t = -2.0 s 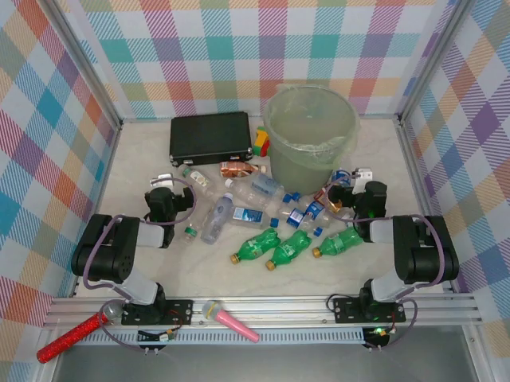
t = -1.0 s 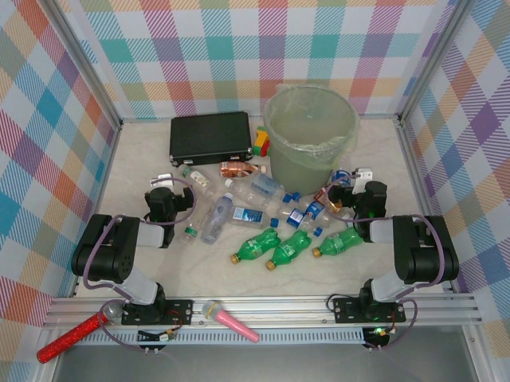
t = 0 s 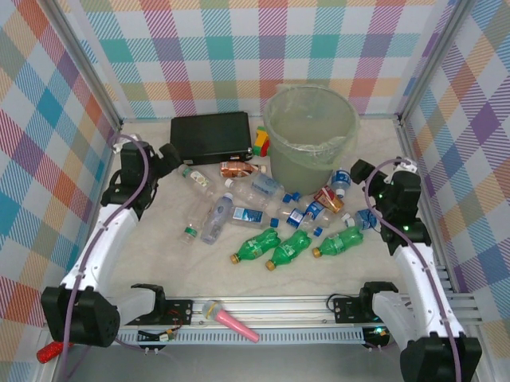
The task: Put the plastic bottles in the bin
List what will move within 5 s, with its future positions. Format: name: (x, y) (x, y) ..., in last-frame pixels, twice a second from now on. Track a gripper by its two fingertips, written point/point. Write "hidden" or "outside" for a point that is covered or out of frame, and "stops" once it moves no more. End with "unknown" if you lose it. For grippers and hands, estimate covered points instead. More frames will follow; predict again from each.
green plastic bottle: (339, 243) (339, 243) (338, 243) (338, 244) (338, 244) (338, 247) (346, 229) (348, 191) (329, 159) (311, 127) (307, 127)
robot's left gripper: (142, 168)/(168, 152) (199, 198)/(226, 193) (226, 219)/(254, 225) (226, 220)/(255, 227) (226, 220)/(255, 228) (225, 221)/(253, 229) (220, 218)/(249, 226) (215, 210)/(245, 217) (180, 199)/(213, 198) (168, 201)/(201, 200) (169, 202)/(203, 202)
robot's right gripper: (360, 164)/(384, 178) (347, 198)/(366, 217) (343, 231)/(360, 251) (342, 233)/(358, 253) (341, 233)/(355, 252) (341, 235)/(351, 249) (351, 224)/(362, 237) (372, 156)/(384, 168) (351, 98)/(367, 106) (305, 108)/(323, 106) (297, 124)/(324, 119)

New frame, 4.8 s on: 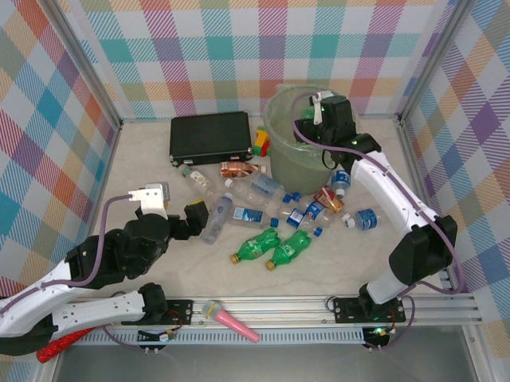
green plastic bottle: (289, 249) (289, 249) (289, 249) (289, 249) (289, 249) (289, 249) (291, 248) (291, 229) (289, 209) (282, 200) (284, 199)
robot's left gripper: (169, 202)/(202, 202) (171, 203)/(204, 203) (184, 207)/(217, 211) (223, 227)/(247, 237) (258, 251)/(274, 263) (266, 262)/(277, 272) (268, 265)/(276, 273) (275, 260)/(280, 264) (267, 237)/(273, 241) (266, 230)/(272, 234) (270, 230)/(276, 234)
robot's right gripper: (300, 124)/(320, 121) (300, 117)/(330, 113) (313, 129)/(345, 126) (320, 182)/(348, 180) (325, 204)/(353, 203) (330, 208)/(358, 207) (331, 208)/(359, 208) (330, 209)/(358, 209) (314, 207)/(333, 206) (299, 191)/(311, 194) (280, 191)/(293, 193)

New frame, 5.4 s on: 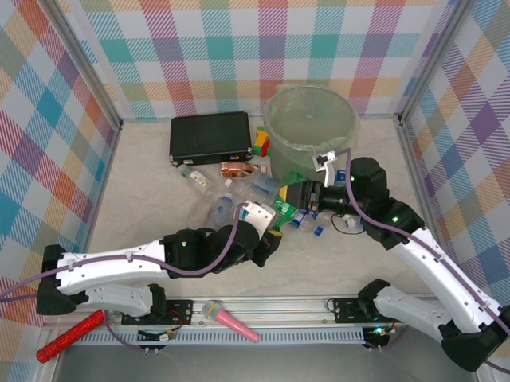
green plastic bottle: (287, 198) (297, 170) (310, 128) (305, 119) (288, 133) (287, 144) hidden hidden hidden hidden hidden
robot's left gripper: (272, 229)/(278, 233) (259, 211)/(289, 229) (240, 196)/(273, 211) (210, 188)/(245, 195) (203, 189)/(238, 193) (204, 203)/(237, 210) (215, 223)/(243, 233) (223, 239)/(246, 249) (232, 248)/(251, 258) (236, 244)/(258, 259) (244, 243)/(262, 261)
robot's right gripper: (281, 191)/(291, 192) (288, 168)/(300, 169) (315, 105)/(332, 109) (296, 103)/(313, 105) (285, 88)/(310, 89) (290, 98)/(320, 100) (300, 143)/(327, 145) (304, 163)/(328, 165) (302, 164)/(326, 166) stops

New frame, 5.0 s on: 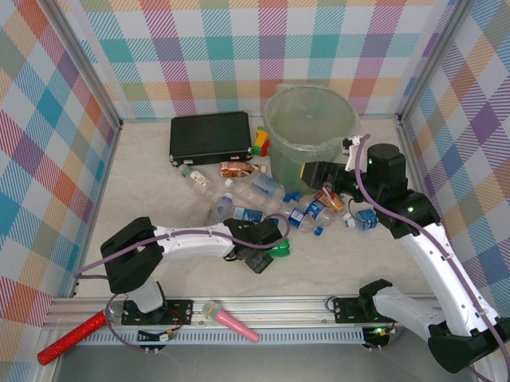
green plastic bottle: (265, 247) (265, 249) (263, 248) (264, 248) (265, 248) (271, 223) (276, 198) (282, 190) (286, 186) (299, 159) (319, 116)
robot's left gripper: (244, 242)/(262, 261) (245, 255)/(259, 270) (244, 258)/(253, 267) (246, 260)/(253, 267) (245, 263)/(251, 268) (251, 244)/(257, 249) (260, 223)/(267, 228) (270, 213)/(277, 218) (276, 214)/(282, 219) (256, 206)/(282, 223) (234, 208)/(260, 224)
robot's right gripper: (303, 168)/(326, 170) (303, 169)/(327, 171) (303, 170)/(327, 172) (301, 171)/(323, 174) (301, 171)/(323, 174) (299, 173)/(318, 174) (288, 177)/(301, 178) (277, 185)/(289, 185) (279, 184)/(286, 183) (283, 161)/(294, 160) (312, 110)/(328, 112)

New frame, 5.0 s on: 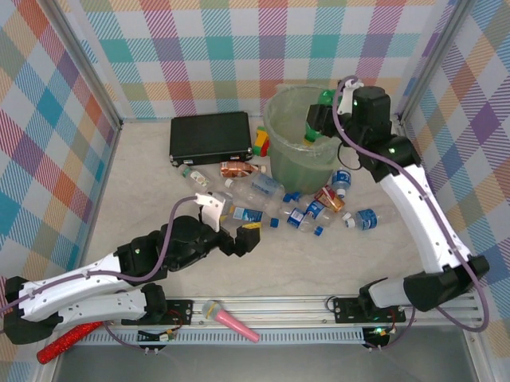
green plastic bottle: (319, 116) (316, 100) (298, 140) (296, 146) stops
clear bluish bottle with white cap: (217, 219) (217, 219) (217, 219) (217, 219) (217, 219) (217, 219) (217, 218) (219, 215) (220, 201) (234, 192) (247, 193)
robot's left gripper: (234, 208)/(260, 225) (220, 214)/(245, 228) (210, 215)/(236, 228) (205, 216)/(234, 225) (196, 221)/(227, 225) (198, 229)/(222, 231) (204, 233)/(224, 236) (210, 233)/(223, 236) (211, 223)/(223, 225) (222, 216)/(234, 220) (238, 217)/(249, 223)
robot's right gripper: (313, 110)/(328, 111) (309, 96)/(324, 97) (299, 94)/(326, 96) (306, 92)/(337, 96) (302, 139)/(331, 141) (297, 157)/(322, 157) (298, 160)/(323, 159) (298, 161)/(323, 161) (296, 163)/(320, 162) (277, 161)/(289, 162) (253, 165)/(263, 166)

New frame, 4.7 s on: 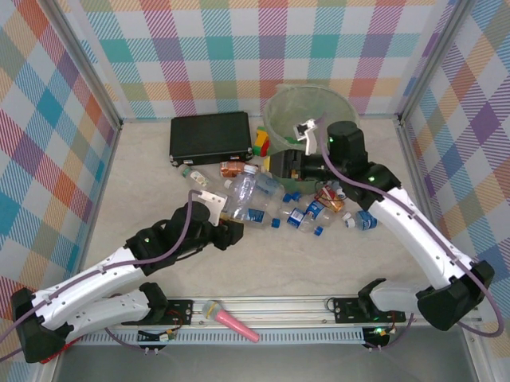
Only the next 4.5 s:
clear bluish bottle with white cap: (242, 193) (250, 193) (250, 193) (258, 182) (286, 145) (286, 138) (287, 131) (291, 127) (298, 132) hidden
robot's left gripper: (232, 219)/(243, 224) (239, 219)/(250, 225) (240, 219)/(251, 225) (229, 211)/(253, 225) (219, 208)/(244, 222) (217, 209)/(242, 223) (208, 212)/(234, 225) (205, 211)/(231, 224) stops
robot's right gripper: (265, 164)/(275, 165) (253, 164)/(263, 166) (250, 168)/(256, 169) (259, 156)/(266, 156) (310, 100)/(320, 100) (319, 84)/(329, 84) (293, 96)/(301, 96) (286, 105)/(295, 104) (300, 108)/(312, 107) (299, 102)/(322, 101)

